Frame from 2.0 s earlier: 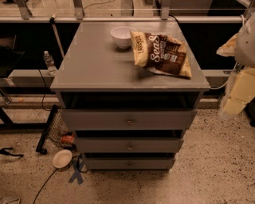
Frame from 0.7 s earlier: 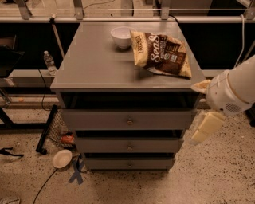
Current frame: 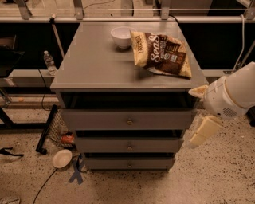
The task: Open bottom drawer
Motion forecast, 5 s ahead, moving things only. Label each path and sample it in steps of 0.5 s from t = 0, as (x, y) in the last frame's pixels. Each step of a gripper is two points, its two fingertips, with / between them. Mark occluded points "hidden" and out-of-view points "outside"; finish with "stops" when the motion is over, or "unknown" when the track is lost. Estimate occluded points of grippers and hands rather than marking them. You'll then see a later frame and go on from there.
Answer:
white gripper with yellow fingers: (189, 92)/(190, 147) (182, 107)/(181, 158) (176, 117)/(175, 165) (173, 123)/(171, 168) (173, 132)/(170, 175) (174, 143)/(169, 182) (173, 149)/(168, 187) (171, 150)/(167, 186) (168, 150)/(165, 185) (167, 151)/(164, 185) (164, 152)/(162, 185)

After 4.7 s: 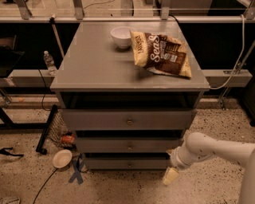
white gripper with yellow fingers: (167, 151)/(164, 184) (163, 152)/(162, 185) (160, 154)/(160, 186) (158, 155)/(158, 186) (156, 154)/(157, 185) (154, 154)/(156, 185) (153, 154)/(156, 185) (153, 154)/(156, 185) (153, 154)/(157, 184) (153, 154)/(156, 182) (153, 153)/(156, 181)

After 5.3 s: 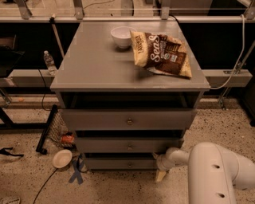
grey bottom drawer: (129, 161) (129, 161) (129, 161) (129, 162) (129, 162) (129, 163) (129, 164) (129, 165) (129, 166) stops
white gripper with yellow fingers: (153, 153)/(156, 182) (154, 153)/(156, 180) (152, 154)/(154, 177) (152, 155)/(152, 169) (152, 156)/(152, 167) (152, 157)/(152, 169) (152, 159)/(152, 170) (152, 161)/(152, 172) (153, 163)/(153, 174) (153, 165)/(154, 176) (154, 167)/(154, 178)

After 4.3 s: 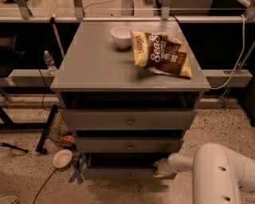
grey bottom drawer: (129, 167) (129, 167) (129, 168) (129, 169) (129, 171) (129, 172) (129, 174) (129, 175) (129, 177) stops
white gripper with yellow fingers: (153, 165)/(153, 175) (154, 166)/(154, 177) (154, 168)/(154, 179) (155, 170)/(155, 181) (155, 172)/(155, 184) (156, 175)/(156, 186) (156, 178)/(156, 190) (156, 181)/(156, 194) (157, 183)/(157, 196) (157, 185)/(157, 198) (157, 185)/(157, 198)

